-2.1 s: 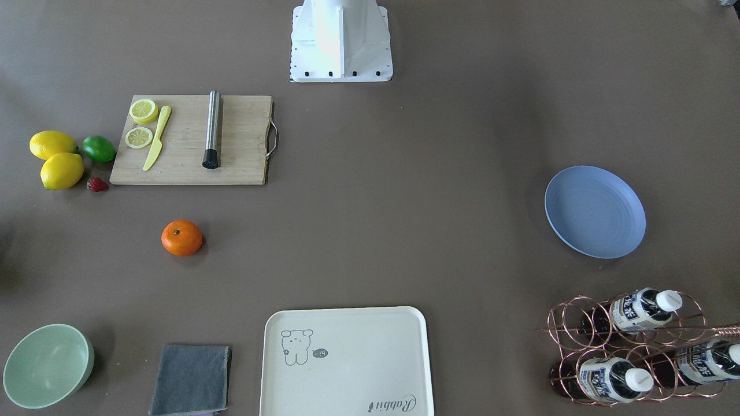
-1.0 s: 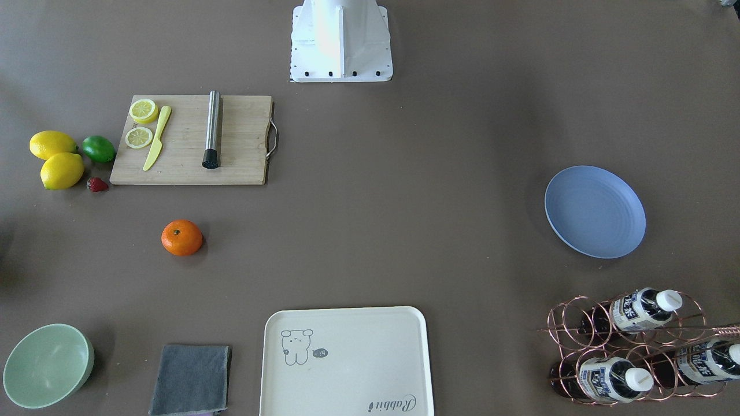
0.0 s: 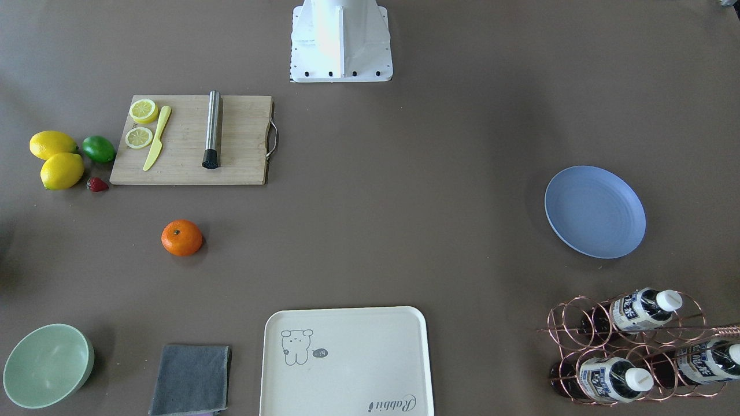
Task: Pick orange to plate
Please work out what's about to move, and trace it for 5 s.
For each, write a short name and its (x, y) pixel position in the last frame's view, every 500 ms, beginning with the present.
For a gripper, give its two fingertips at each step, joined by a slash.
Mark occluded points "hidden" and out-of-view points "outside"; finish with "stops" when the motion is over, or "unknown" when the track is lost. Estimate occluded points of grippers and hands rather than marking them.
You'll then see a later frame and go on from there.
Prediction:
robot's left gripper: outside outside outside outside outside outside outside outside (719, 187)/(682, 181) (666, 208)/(634, 201) (643, 219)/(617, 213)
robot's right gripper: outside outside outside outside outside outside outside outside outside (30, 207)/outside (34, 209)/outside

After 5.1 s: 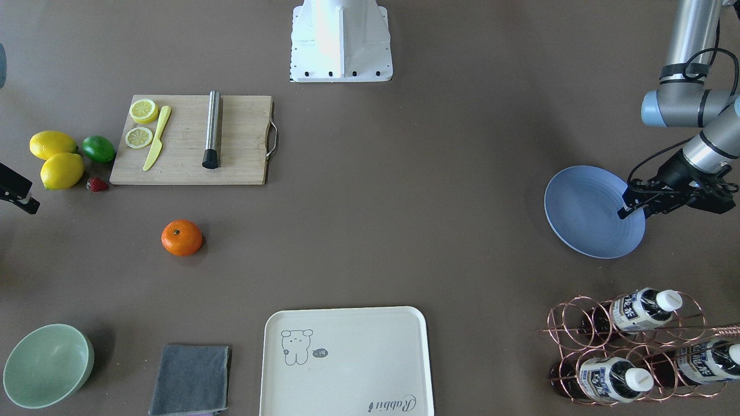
blue plate: (594, 211) (576, 207) (539, 208) (499, 209) (452, 203) (395, 190) (339, 176) stops
robot's left gripper: (639, 219)/(618, 214) (621, 210)/(620, 210) (607, 207)/(606, 206) (564, 206)/(563, 206) (489, 197)/(488, 197) (411, 175)/(410, 175) (387, 164)/(386, 164) (388, 163)/(381, 163) (403, 156)/(368, 157) stops
robot's right gripper: (34, 209)/outside (33, 210)/outside (33, 210)/outside (76, 212)/(26, 215) (161, 210)/(114, 212) (192, 213)/(147, 212) (199, 214)/(155, 212) (200, 217)/(156, 215) (204, 226)/(161, 222) (200, 234)/(157, 230) (200, 237)/(160, 232)

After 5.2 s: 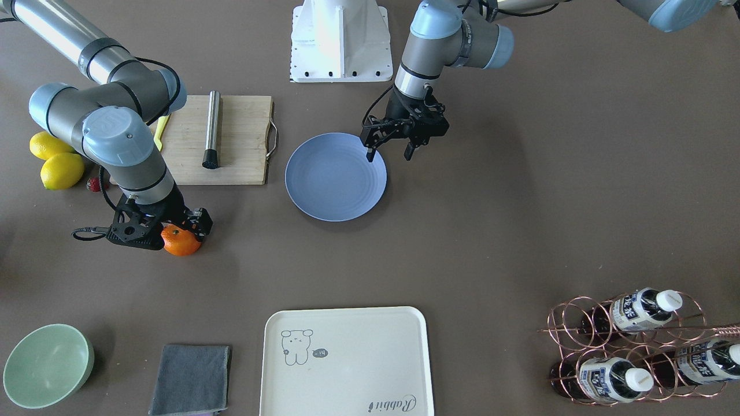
orange: (182, 238) (187, 231) (210, 216) (262, 188) (302, 170) (320, 168) (330, 174) stops
robot's left gripper: (406, 158)/(371, 159) (407, 159)/(372, 161) (430, 167)/(393, 166) (488, 181)/(447, 179) (532, 187)/(490, 185) (546, 186)/(505, 187) (552, 187)/(511, 188) (552, 188)/(512, 189) (569, 177)/(529, 177) (683, 169)/(636, 165) outside
robot's right gripper: (200, 238)/(161, 232) (204, 239)/(169, 234) (223, 215)/(187, 211) (285, 186)/(249, 183) (322, 166)/(289, 164) (335, 167)/(303, 166) (348, 177)/(316, 177) (356, 171)/(317, 172) (333, 141)/(289, 139) (243, 153)/(192, 150) (98, 169)/(36, 174)

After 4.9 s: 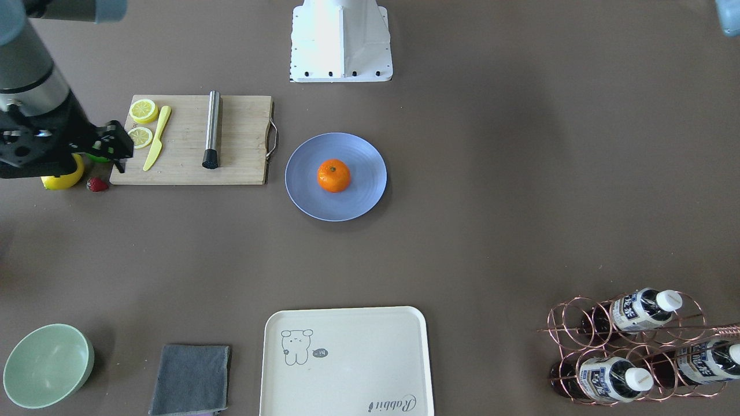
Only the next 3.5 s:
robot's right gripper: (119, 168)/(59, 172) outside outside outside outside outside outside outside

